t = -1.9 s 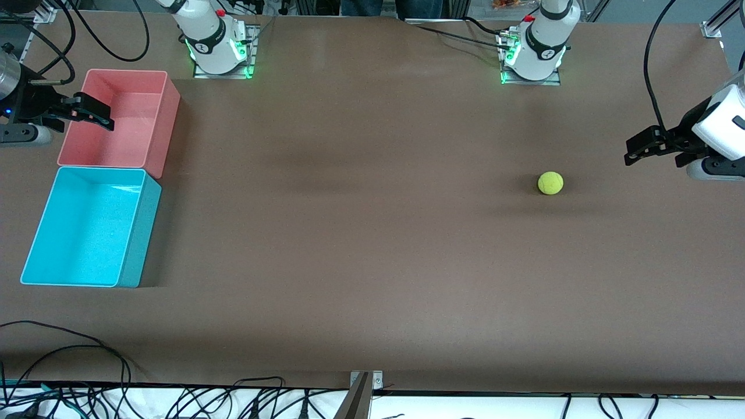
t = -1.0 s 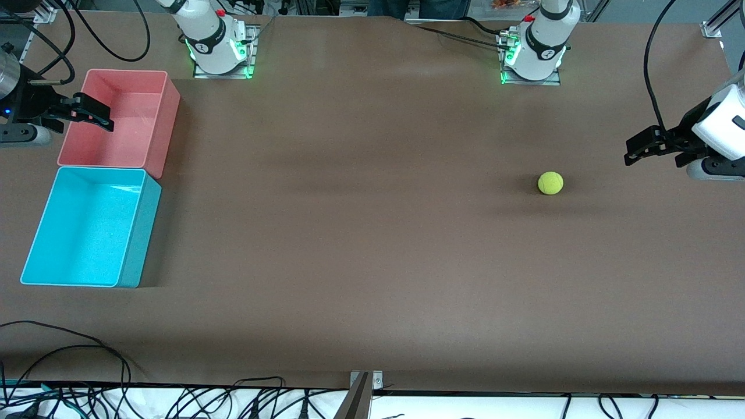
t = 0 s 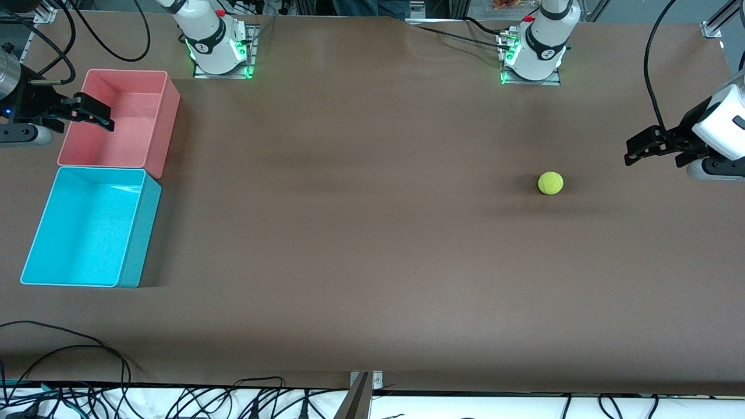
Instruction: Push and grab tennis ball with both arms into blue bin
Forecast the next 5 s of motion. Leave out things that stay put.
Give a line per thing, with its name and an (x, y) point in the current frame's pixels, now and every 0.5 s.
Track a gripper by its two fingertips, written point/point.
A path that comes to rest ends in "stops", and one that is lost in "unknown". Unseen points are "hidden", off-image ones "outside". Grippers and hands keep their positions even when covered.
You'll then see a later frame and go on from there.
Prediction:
robot's left gripper: (628, 160)/(675, 162) (628, 160)/(675, 162) (628, 160)/(675, 162) (628, 160)/(675, 162) (627, 161)/(674, 163) (626, 163)/(673, 164) (628, 165)/(674, 166) (637, 168)/(659, 167) (654, 163)/(655, 163) (661, 163)/(661, 163) (649, 177)/(649, 176)

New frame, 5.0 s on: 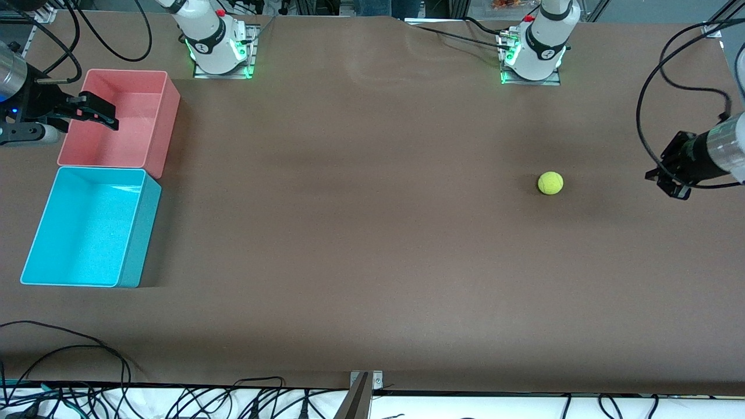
yellow tennis ball: (551, 183) (551, 183) (551, 183) (551, 183) (551, 183) (551, 183) (524, 183) (450, 184) (364, 180) (289, 176) (228, 171)
robot's left gripper: (649, 177)/(649, 176) (621, 186)/(621, 186) (593, 184)/(593, 184) (575, 183)/(575, 183) (575, 184)/(575, 183) (626, 177)/(626, 177) (560, 183)/(560, 183) (544, 181)/(544, 180) (602, 204)/(602, 203) (634, 209)/(635, 208) (646, 205)/(646, 204)

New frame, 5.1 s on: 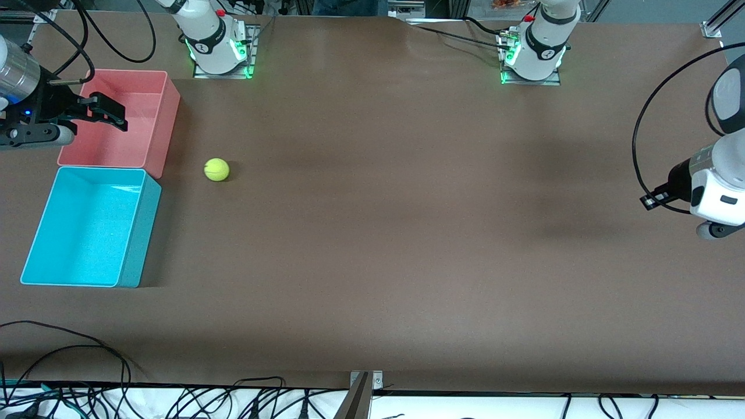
yellow tennis ball: (216, 170) (169, 166) (179, 163) (182, 161) (182, 161) (182, 162) (182, 162) (172, 162) (149, 168) (112, 176) (99, 185)
robot's left gripper: (645, 201)/(646, 201) (651, 194)/(652, 194) (626, 194)/(657, 193) (628, 195)/(675, 193) (643, 194)/(692, 192) (657, 191)/(702, 185) (643, 165)/(689, 161) (642, 164)/(688, 159) (636, 165)/(682, 160) stops
robot's right gripper: (77, 130)/(123, 126) (80, 133)/(126, 129) (95, 135)/(138, 131) (128, 147)/(165, 144) (155, 153)/(188, 152) (168, 160)/(198, 158) (173, 162)/(197, 160) (165, 161)/(185, 159) (138, 167)/(160, 166) (104, 178)/(127, 175) (95, 187)/(116, 183)

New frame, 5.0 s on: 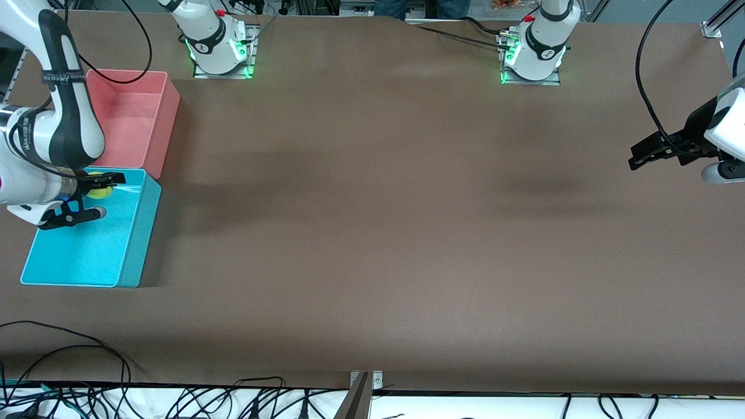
yellow tennis ball: (99, 185) (113, 189) (121, 191) (127, 193) (134, 196) stops
robot's right gripper: (95, 187)/(116, 183) (112, 189)/(131, 185) (119, 191)/(137, 187) (112, 193)/(140, 188) (102, 196)/(131, 191) (93, 193)/(123, 187) (70, 170)/(103, 162) (35, 155)/(74, 144) (36, 164)/(82, 149) (28, 144)/(78, 136) (53, 135)/(100, 132)

